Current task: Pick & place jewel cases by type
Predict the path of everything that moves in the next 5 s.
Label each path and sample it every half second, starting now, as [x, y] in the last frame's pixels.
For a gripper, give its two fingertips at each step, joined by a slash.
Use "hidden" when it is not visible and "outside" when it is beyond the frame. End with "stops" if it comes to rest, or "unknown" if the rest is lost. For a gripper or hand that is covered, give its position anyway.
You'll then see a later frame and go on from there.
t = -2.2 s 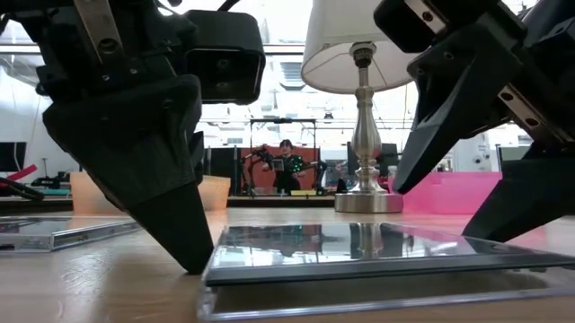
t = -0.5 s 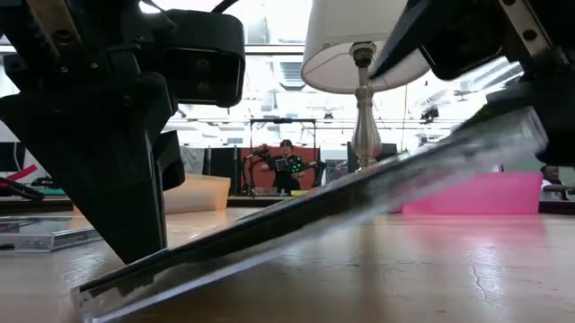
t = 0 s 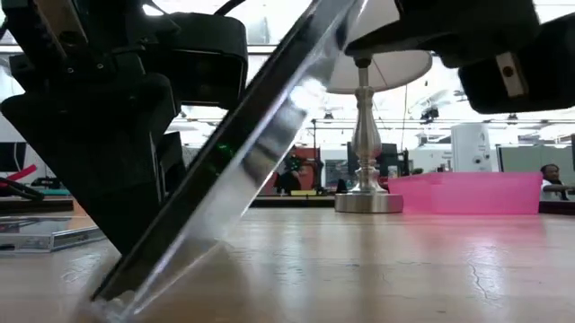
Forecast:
clear jewel case with black spine: [250, 151] [305, 144] [323, 144] [346, 159] [379, 125] [411, 91] [444, 57] hidden hidden hidden hidden
robot's left gripper: [172, 316]/[172, 316] [232, 282]/[232, 282] [236, 268]/[236, 268] [221, 257]/[221, 257] [150, 183]/[150, 183] [188, 44]/[188, 44] [184, 40]/[184, 40] outside outside outside outside
robot's right gripper: outside/[334, 66] outside/[313, 72] [308, 47]/[338, 99] [340, 89]/[352, 108] [368, 100]/[370, 104] [440, 46]/[441, 48] [456, 40]/[457, 41] outside/[441, 1] outside outside outside

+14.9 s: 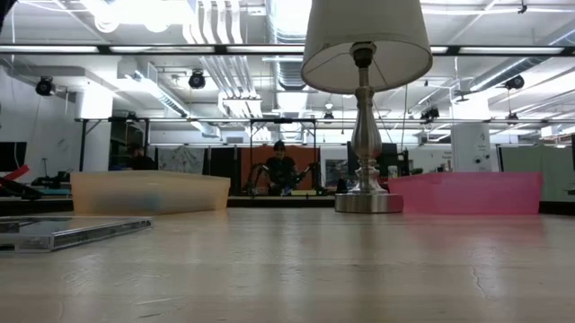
clear jewel case with black spine: hidden hidden hidden [475, 30] [504, 80] [484, 99] [463, 109] [493, 102] [520, 117] [538, 78] [513, 105]
robot's left gripper: outside outside outside [412, 7]/[412, 7] [451, 57]/[451, 57] [435, 88]/[435, 87] [417, 93]/[417, 93] [449, 80]/[449, 80] [457, 99]/[457, 98] [497, 76]/[497, 76] [467, 91]/[467, 91]

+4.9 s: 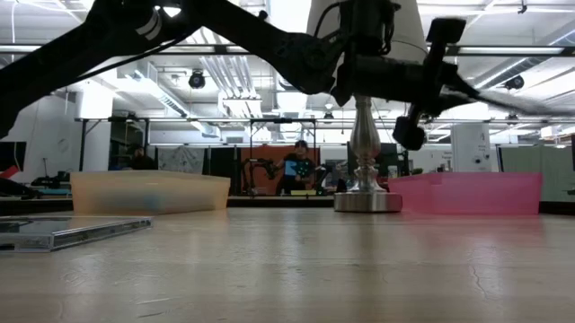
clear jewel case with black spine: [514, 104] [514, 108] [537, 96] [516, 60] [440, 34] hidden [292, 1] hidden hidden hidden hidden
robot's left gripper: [473, 87]/[473, 86] [471, 89]/[472, 88] [526, 75]/[526, 75] [483, 23]/[483, 23] outside outside outside outside stops

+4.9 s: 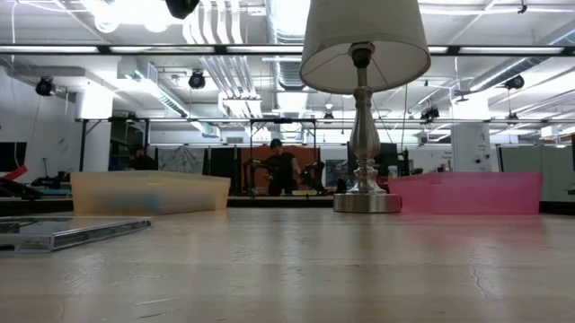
pink plastic bin: [466, 193] [466, 193] [466, 193] [466, 193] [466, 193] [466, 193] [467, 193] [467, 193] [468, 193] [482, 185] [491, 190]
robot's right gripper: outside outside [510, 35]/[507, 39] [501, 95]/[487, 98] [478, 146]/[467, 145] [486, 166]/[475, 165] [489, 172]/[480, 169] [488, 173]/[481, 171] [488, 173]/[485, 173] [493, 181]/[493, 181] [496, 172]/[496, 172]

